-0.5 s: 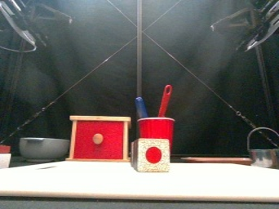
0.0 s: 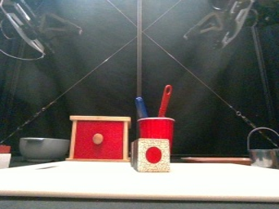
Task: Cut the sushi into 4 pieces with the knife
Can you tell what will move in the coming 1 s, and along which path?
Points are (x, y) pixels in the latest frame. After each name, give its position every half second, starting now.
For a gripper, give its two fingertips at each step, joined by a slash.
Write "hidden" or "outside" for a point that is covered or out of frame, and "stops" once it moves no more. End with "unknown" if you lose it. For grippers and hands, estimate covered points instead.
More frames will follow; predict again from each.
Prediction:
left gripper: (54, 53)/(81, 33) (55, 54)/(82, 35) (55, 58)/(82, 40)
right gripper: (217, 48)/(185, 38) (160, 71)/(163, 65) (169, 95)/(159, 95)

